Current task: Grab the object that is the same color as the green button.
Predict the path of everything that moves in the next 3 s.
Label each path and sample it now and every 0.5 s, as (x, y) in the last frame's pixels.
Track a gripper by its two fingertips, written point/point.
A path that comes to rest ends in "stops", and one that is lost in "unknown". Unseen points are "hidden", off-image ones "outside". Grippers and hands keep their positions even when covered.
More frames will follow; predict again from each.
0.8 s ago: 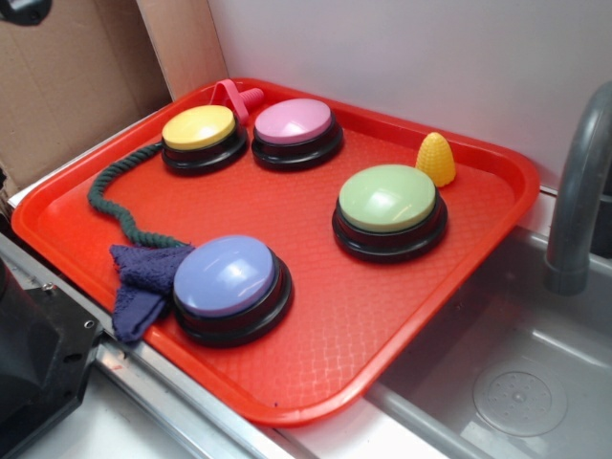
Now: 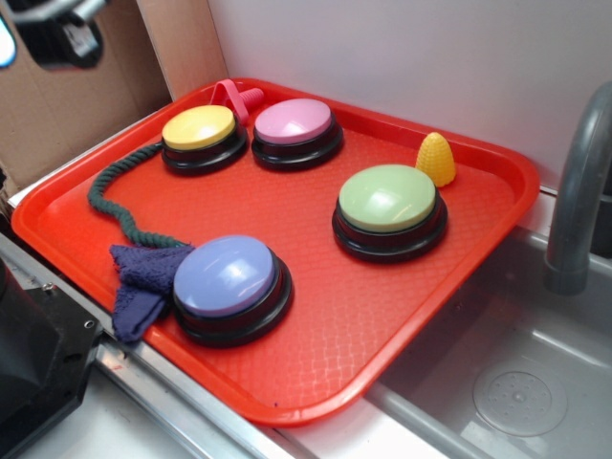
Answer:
dark green rope: (115, 201) (115, 201) (115, 201) (115, 201) (116, 201) (116, 201) (117, 176)
robot's right gripper: (1, 52)/(72, 50) (42, 153)/(123, 133) (77, 199)/(148, 175) (89, 217)/(153, 191) (102, 212)/(143, 193) (110, 207)/(130, 198) (108, 142)/(127, 139)

